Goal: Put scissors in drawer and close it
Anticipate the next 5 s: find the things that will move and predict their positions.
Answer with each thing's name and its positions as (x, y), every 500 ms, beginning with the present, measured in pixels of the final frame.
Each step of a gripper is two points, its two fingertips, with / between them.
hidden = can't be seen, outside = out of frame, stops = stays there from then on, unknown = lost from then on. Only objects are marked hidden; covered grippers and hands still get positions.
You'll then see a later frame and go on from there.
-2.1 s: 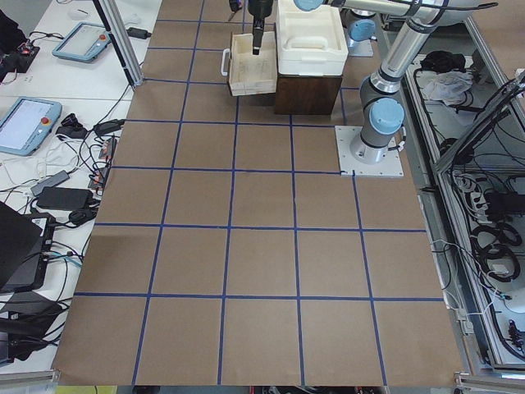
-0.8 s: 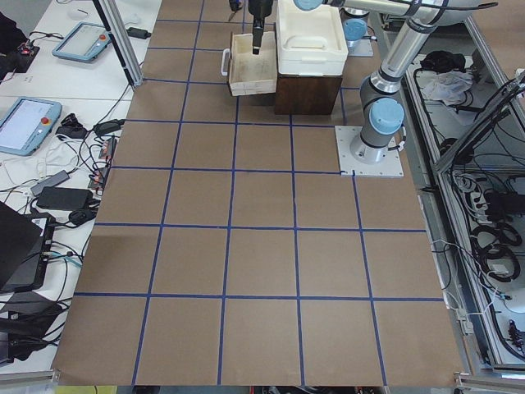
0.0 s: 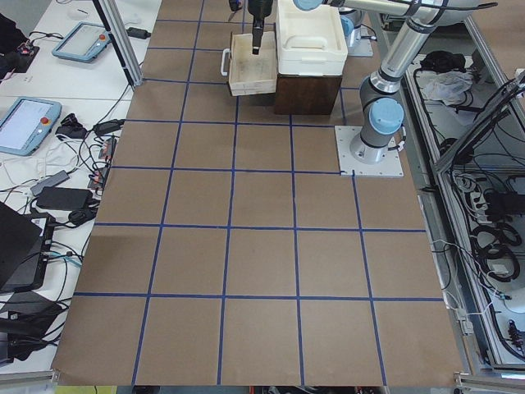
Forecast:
orange-handled scissors: (234, 12) (234, 12) (234, 12) hidden hidden hidden hidden hidden (243, 22) (245, 31) (249, 45)
robot's right gripper: outside outside (242, 6)/(227, 4) (244, 11)/(231, 10) (239, 11)/(234, 10) (238, 2)/(233, 1) outside outside (244, 19)/(237, 18) (251, 41)/(244, 40) (255, 51)/(248, 50)

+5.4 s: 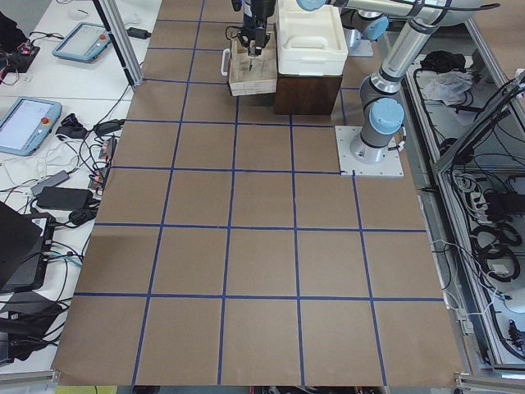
robot's left gripper: (258, 55)/(259, 39) (258, 55)/(259, 39) (259, 55)/(260, 38) (259, 55)/(260, 39) (259, 55)/(260, 39) (258, 62)/(259, 47) (255, 65)/(255, 52) (248, 61)/(247, 48) (237, 61)/(237, 48) (228, 59)/(227, 45) (220, 55)/(219, 41)
robot's right gripper: (257, 57)/(250, 57) (260, 63)/(253, 62) (261, 66)/(254, 66) (264, 61)/(246, 60) (261, 36)/(241, 34) outside outside outside outside outside outside

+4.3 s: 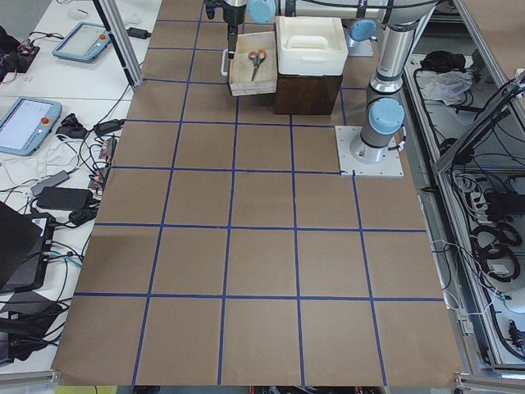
orange-handled scissors: (256, 63) (256, 63) (256, 63) (256, 63) (256, 63) (256, 63) (258, 63) (259, 63) (262, 62) (270, 61) (276, 61)
wooden drawer with white handle: (252, 64) (252, 64) (252, 64) (252, 64) (252, 64) (252, 64) (254, 64) (256, 63) (259, 63) (268, 62) (275, 62)
robot's left gripper: (231, 59)/(231, 45) (224, 56)/(223, 43) (218, 58)/(218, 44) (212, 65)/(213, 52) (212, 75)/(214, 62) (215, 81)/(215, 69) (221, 83)/(221, 72) (223, 81)/(223, 69) (228, 75)/(227, 64) (236, 69)/(235, 58) (243, 66)/(241, 55)

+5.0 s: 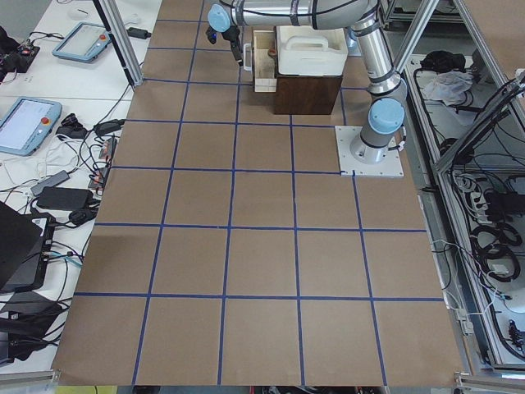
wooden drawer with white handle: (275, 62) (287, 61) (295, 61) stops
robot's left gripper: (243, 66)/(241, 55) (255, 65)/(253, 55) (266, 63)/(263, 53) (268, 57)/(265, 47) (269, 39)/(266, 27) (283, 20)/(279, 6) (280, 31)/(280, 18) (258, 41)/(260, 26) (261, 47)/(264, 32) stops

